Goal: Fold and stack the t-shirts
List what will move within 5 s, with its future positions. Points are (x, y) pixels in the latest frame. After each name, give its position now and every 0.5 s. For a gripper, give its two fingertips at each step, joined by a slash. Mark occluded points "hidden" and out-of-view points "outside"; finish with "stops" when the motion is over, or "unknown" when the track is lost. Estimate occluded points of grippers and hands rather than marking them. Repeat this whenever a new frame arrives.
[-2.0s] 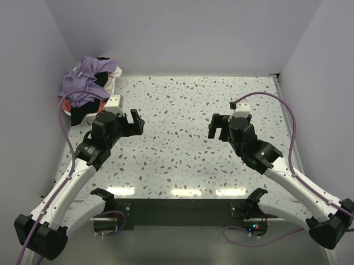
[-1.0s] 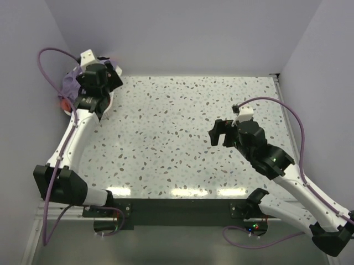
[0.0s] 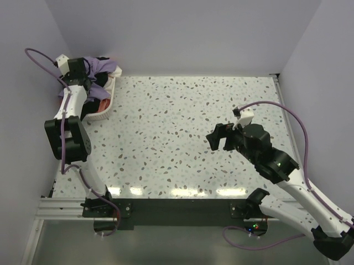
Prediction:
purple t-shirt: (87, 80) (87, 79) (84, 72) (121, 68) (156, 99) (173, 120) (174, 123) (173, 122) stops
robot's left gripper: (73, 90)/(82, 84) (80, 86)/(80, 86) (69, 50)/(69, 50) (106, 14)/(106, 14) (150, 42)/(150, 42) (166, 63)/(168, 63) (143, 100)/(151, 97) (150, 154)/(158, 152) (157, 158)/(165, 157) (160, 156)/(160, 156) (149, 144)/(149, 144)
robot's right gripper: (207, 136)/(226, 132) (207, 136)/(226, 132) (204, 135)/(223, 130) (205, 123)/(226, 119) (204, 123)/(224, 119) (197, 133)/(216, 130) (188, 140)/(200, 137) (180, 139)/(192, 137) (181, 136)/(193, 134) (182, 139)/(191, 138) (190, 127)/(191, 127)

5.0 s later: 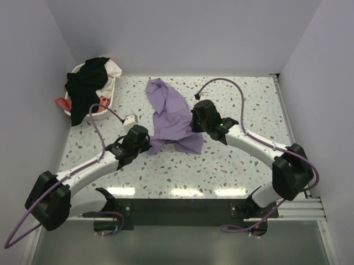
purple t-shirt: (174, 119) (182, 119) (171, 125) (181, 129) (181, 129) (181, 128) (178, 126) (172, 126) (168, 128) stops
robot's left gripper: (148, 142)/(148, 142) (125, 100)/(125, 100) (127, 72)/(127, 72) (130, 103)/(139, 99) (133, 155)/(139, 152) (137, 150)/(141, 148) (129, 124)/(129, 124) (122, 151)/(131, 147) (128, 167)/(134, 163) (134, 161)/(138, 159) (131, 154)/(131, 154)
robot's right gripper: (192, 125)/(192, 125) (228, 102)/(229, 102) (242, 107)/(242, 107) (240, 120)/(240, 120) (233, 117)/(233, 117) (234, 116)/(234, 116) (241, 101)/(241, 101) (238, 127)/(238, 127) stops

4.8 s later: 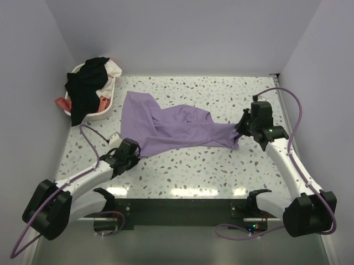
purple t-shirt: (168, 128) (169, 125) (170, 126) (178, 128) (184, 93) (184, 67) (184, 101) (186, 121) stops
robot's left gripper: (135, 160)/(135, 160) (117, 133)/(117, 133) (78, 110)/(78, 110) (90, 75)/(90, 75) (106, 33)/(106, 33) (88, 36)/(88, 36) (116, 143)/(118, 141) (109, 154)/(114, 147) (115, 164)/(119, 158) (118, 159)/(121, 155) (119, 157)/(119, 157)
robot's right gripper: (237, 127)/(237, 127) (244, 122)/(244, 122) (276, 101)/(276, 101) (273, 69)/(273, 69) (248, 35)/(249, 35) (271, 45)/(271, 45) (240, 141)/(249, 147) (237, 149)/(251, 158) (236, 152)/(249, 162) stops

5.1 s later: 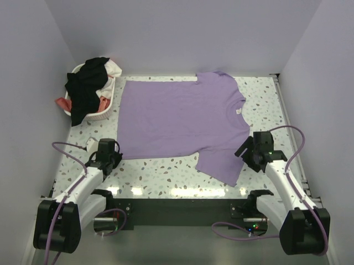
purple t-shirt: (186, 121) (186, 121) (186, 121) (186, 124) (188, 129) (188, 124) (187, 119) stops
robot's left gripper: (119, 157)/(119, 157) (118, 156)/(118, 156) (118, 157)/(118, 157) (113, 155)/(113, 155) (110, 157)/(110, 157) (117, 136)/(117, 136) (120, 129)/(120, 129) (116, 127)/(116, 127) (118, 122)/(118, 122) (116, 123)/(122, 117) (120, 136)/(125, 130)
robot's right gripper: (236, 155)/(248, 165) (236, 161)/(243, 166) (236, 160)/(236, 160) (241, 158)/(241, 158) (244, 163)/(244, 163) (234, 138)/(234, 138) (230, 124)/(230, 124) (235, 121)/(235, 121) (236, 121)/(236, 121) (233, 119)/(239, 124) (233, 129)/(240, 134)

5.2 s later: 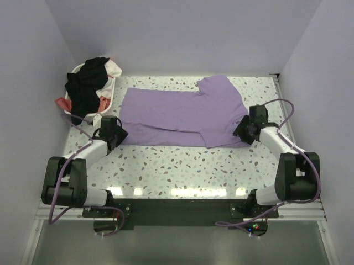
robot's right gripper: (234, 135)/(241, 140) (238, 139)/(245, 144) (238, 138)/(243, 142) (240, 138)/(240, 138) (238, 131)/(238, 131) (229, 118)/(229, 118) (223, 107)/(223, 107) (224, 102)/(224, 102) (228, 102)/(228, 102) (229, 100)/(229, 100) (225, 90)/(229, 95)

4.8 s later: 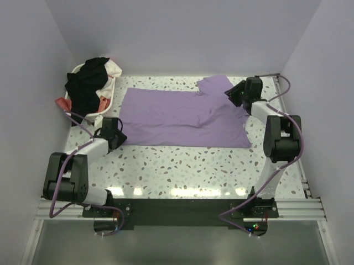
robot's left gripper: (120, 142)/(123, 138) (120, 141)/(124, 138) (120, 141)/(124, 138) (120, 141)/(124, 138) (120, 141)/(124, 138) (120, 141)/(124, 138) (120, 141)/(124, 138) (119, 141)/(125, 136) (121, 130)/(126, 125) (126, 132)/(130, 128) (121, 140)/(125, 136)
robot's right gripper: (226, 93)/(229, 98) (204, 98)/(210, 99) (200, 114)/(204, 114) (199, 115)/(204, 114) (200, 116)/(203, 115) (200, 115)/(201, 115) (198, 109)/(199, 109) (192, 108)/(202, 109) (218, 115)/(229, 121) (226, 129)/(234, 136) (233, 137)/(240, 146)

